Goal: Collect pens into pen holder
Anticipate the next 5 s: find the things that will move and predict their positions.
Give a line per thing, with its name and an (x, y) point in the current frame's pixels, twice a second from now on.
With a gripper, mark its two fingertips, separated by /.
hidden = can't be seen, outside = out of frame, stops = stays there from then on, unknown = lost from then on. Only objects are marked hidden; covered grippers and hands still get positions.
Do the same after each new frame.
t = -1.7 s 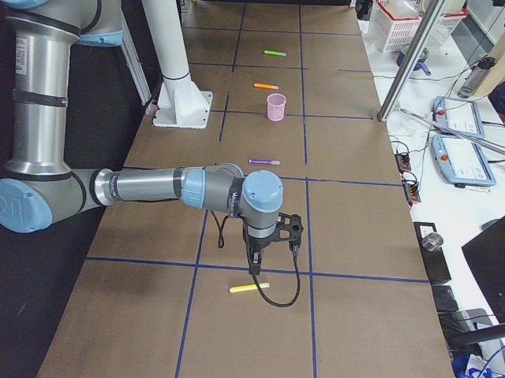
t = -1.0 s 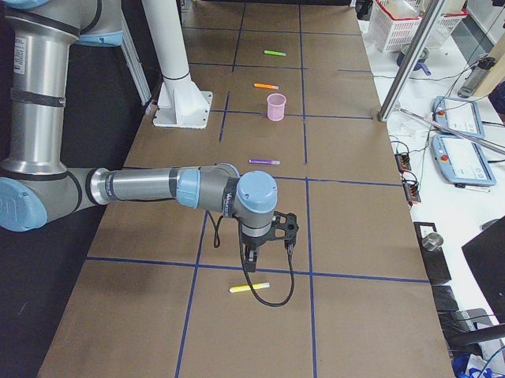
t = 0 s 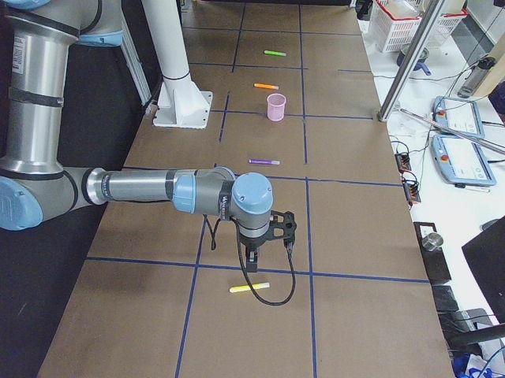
green pen: (275, 53) (275, 53) (275, 53) (275, 53) (275, 53) (275, 52) (278, 51) (285, 49) (292, 46) (292, 52) (287, 62)
robot's left gripper: outside (277, 16)/(274, 21) (286, 36)/(282, 41) (282, 48)/(278, 55) (279, 51)/(276, 56) (279, 53)/(276, 57) (278, 54)/(278, 56) (283, 54)/(282, 55) (295, 49)/(294, 50) (298, 47)/(297, 48) (290, 61)/(289, 62)

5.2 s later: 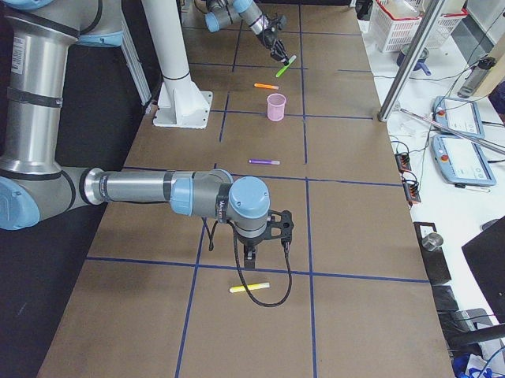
green pen: (286, 66) (284, 80) (282, 95) (280, 101) (278, 102) stops
robot's left gripper: (288, 66)/(288, 68) (287, 79)/(287, 81) (284, 84)/(283, 86) (283, 80)/(281, 87) (289, 69)/(286, 77) (295, 66)/(292, 74) stops
robot's right gripper: (252, 232)/(251, 261) (252, 231)/(251, 260) (252, 231)/(251, 260) (252, 231)/(251, 260) (252, 236)/(251, 265) (254, 247)/(254, 274) (272, 262)/(272, 286) (269, 270)/(269, 292) (261, 272)/(262, 294) (255, 275)/(255, 295) (252, 277)/(252, 295)

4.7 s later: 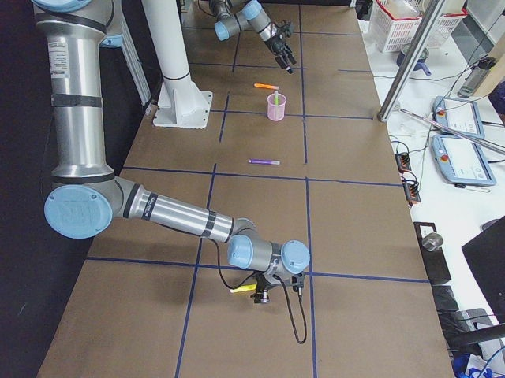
yellow pen: (249, 287) (249, 287) (252, 280) (264, 246) (282, 190) (297, 136) (290, 101) (281, 82) stops
robot's left gripper: (294, 66)/(292, 75) (294, 66)/(291, 75) (294, 66)/(292, 75) (294, 66)/(292, 75) (294, 66)/(291, 75) (294, 67)/(291, 75) (295, 65)/(292, 74) (295, 60)/(291, 68) (288, 62)/(284, 70) (278, 66)/(274, 74) (276, 69)/(271, 77)
robot's right gripper: (253, 276)/(253, 296) (250, 280)/(250, 294) (251, 281)/(251, 286) (265, 244)/(266, 249) (286, 185)/(288, 189) (297, 132)/(299, 135) (292, 97)/(294, 100) (281, 81)/(282, 84) (276, 76)/(277, 79) (279, 78)/(280, 81) (280, 80)/(281, 83)

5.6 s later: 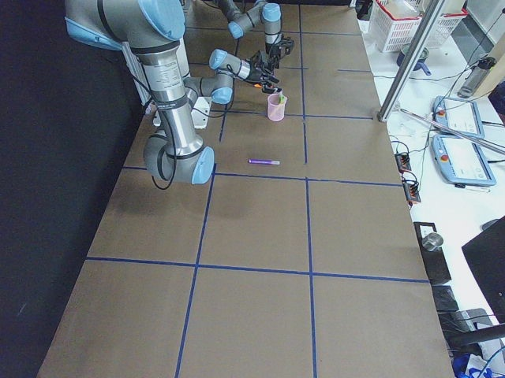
orange pen: (266, 86) (266, 86) (266, 86) hidden hidden hidden hidden hidden hidden hidden (290, 72)
robot's left gripper: (276, 71)/(271, 79) (275, 74)/(270, 83) (271, 80)/(267, 88) (271, 84)/(268, 91) (272, 86)/(269, 92) (271, 87)/(269, 93) (270, 89)/(270, 90) (276, 84)/(276, 86) (287, 71)/(286, 73) (296, 66)/(295, 67) (291, 77)/(290, 78)
robot's right gripper: (279, 82)/(281, 90) (276, 75)/(280, 90) (286, 83)/(290, 99) (287, 97)/(288, 114) (279, 109)/(278, 125) (275, 115)/(275, 130) (273, 118)/(273, 133) (269, 126)/(269, 140) (266, 134)/(266, 147) (267, 137)/(268, 150) (269, 140)/(270, 154)

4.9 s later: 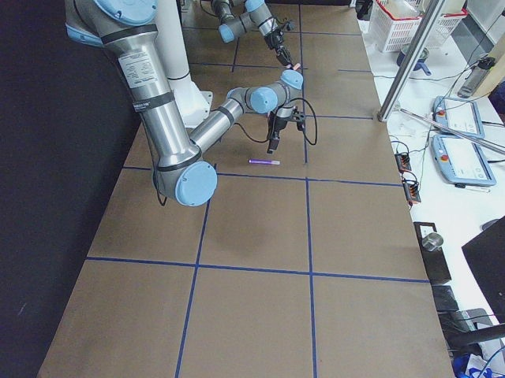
orange pen: (290, 72) hidden hidden hidden hidden hidden hidden (275, 104) stops
robot's left gripper: (293, 74)/(292, 75) (287, 83)/(286, 84) (283, 88)/(282, 89) (284, 86)/(281, 90) (292, 74)/(287, 79) (300, 70)/(296, 76) (300, 70)/(296, 76) (300, 69)/(296, 76) (300, 69)/(296, 75) stops
robot's right gripper: (269, 140)/(269, 153) (270, 141)/(271, 155) (270, 141)/(271, 155) (270, 142)/(271, 155) (269, 146)/(270, 159) (270, 148)/(271, 161) (270, 151)/(271, 163) (270, 151)/(269, 164) (268, 154)/(268, 166) (266, 156)/(265, 166) (266, 161)/(266, 163)

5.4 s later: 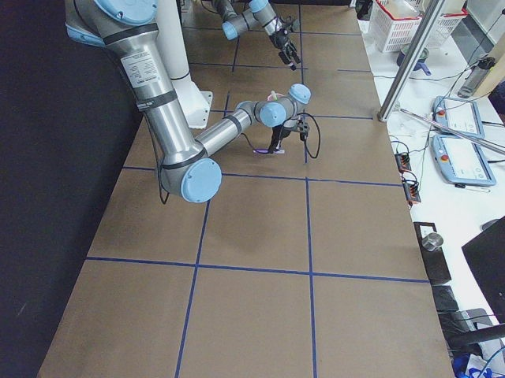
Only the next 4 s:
purple pen: (268, 150) (275, 123) (283, 95) (282, 90) (280, 88) (278, 95) (277, 103) hidden hidden
robot's left gripper: (299, 65)/(295, 72) (298, 65)/(294, 72) (303, 57)/(299, 64) (302, 42)/(300, 48) (303, 33)/(300, 40) (302, 32)/(299, 39) (299, 31)/(296, 39) (298, 22)/(295, 30) (297, 10)/(293, 16)
robot's right gripper: (270, 150)/(270, 153) (281, 120)/(281, 123) (284, 93)/(284, 96) (280, 83)/(280, 86) (282, 86)/(282, 88) (281, 88)/(281, 92) (274, 83)/(273, 96) (284, 96)/(284, 112) (301, 136)/(302, 154)

